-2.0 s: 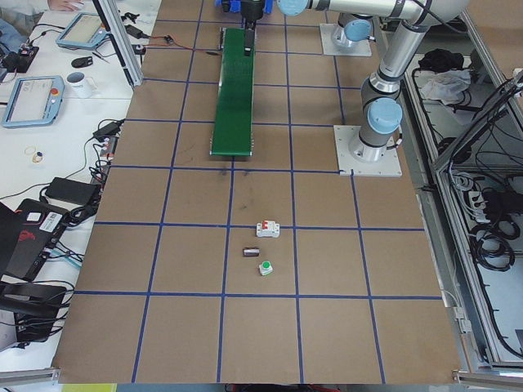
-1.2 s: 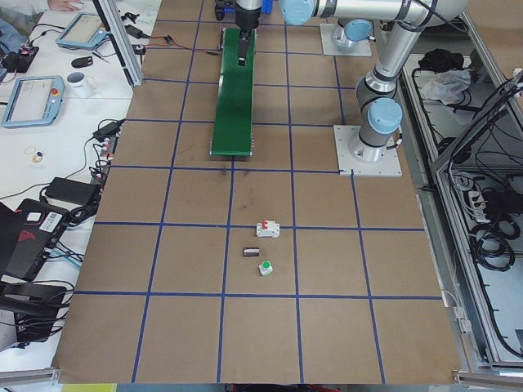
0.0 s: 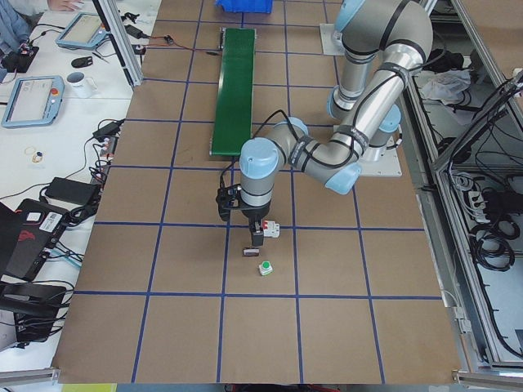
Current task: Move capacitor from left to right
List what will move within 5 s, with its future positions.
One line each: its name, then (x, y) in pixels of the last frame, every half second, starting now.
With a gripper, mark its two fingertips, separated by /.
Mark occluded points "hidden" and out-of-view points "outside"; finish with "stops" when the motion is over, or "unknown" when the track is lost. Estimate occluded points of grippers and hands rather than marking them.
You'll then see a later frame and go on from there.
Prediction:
dark cylindrical capacitor: (251, 252) (251, 252) (251, 252) (251, 252) (251, 252) (251, 252) (251, 250) (252, 242) (232, 188) (213, 136) (218, 129)
robot's left gripper: (256, 241)/(252, 216) (242, 261)/(241, 236) (243, 265)/(242, 239) (244, 265)/(243, 241) (245, 265)/(244, 241) (249, 260)/(247, 242) (253, 251)/(252, 242) (253, 248)/(252, 239) (241, 216)/(240, 207) (212, 140)/(211, 133) (218, 134)/(218, 127)
robot's right gripper: outside outside outside outside outside outside outside outside (254, 1)/outside (257, 5)/outside (249, 15)/(249, 7)

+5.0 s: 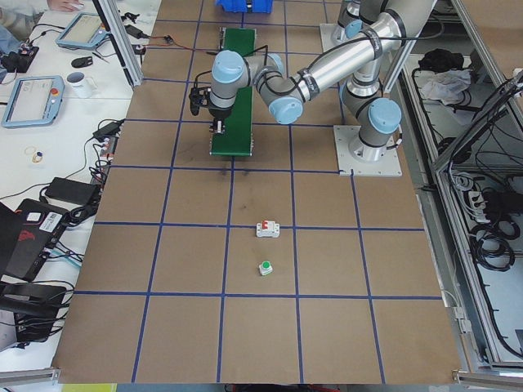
dark cylindrical capacitor: (217, 129) (226, 132) (229, 132) (230, 132) (231, 128) (231, 120) (232, 112) (233, 104) (234, 96) (234, 88) (235, 81)
robot's left gripper: (217, 134)/(217, 126) (227, 137)/(227, 130) (230, 140)/(230, 133) (231, 138)/(231, 131) (230, 140)/(231, 124) (241, 127)/(241, 109) (239, 93)/(237, 77) (236, 65)/(235, 49) (237, 60)/(236, 43) stops
robot's right gripper: (250, 15)/(249, 7) (239, 27)/(239, 19) (233, 35)/(233, 26) (231, 37)/(231, 29) (232, 38)/(231, 30) (235, 40)/(235, 32) (237, 43)/(237, 36) (239, 44)/(238, 37) stops

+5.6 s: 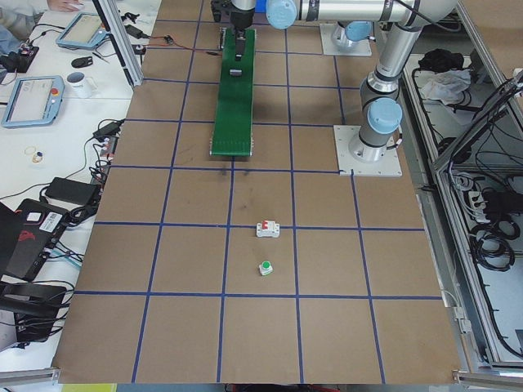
dark cylindrical capacitor: (235, 73) (236, 65) (237, 59) (237, 52) (238, 46) (238, 41) (238, 39) hidden hidden hidden hidden
robot's right gripper: (238, 44)/(240, 37) (237, 45)/(239, 38) (238, 45)/(240, 38) (238, 46)/(240, 38) (238, 47)/(240, 40) (239, 45)/(239, 41) (237, 35)/(237, 31) outside outside outside outside

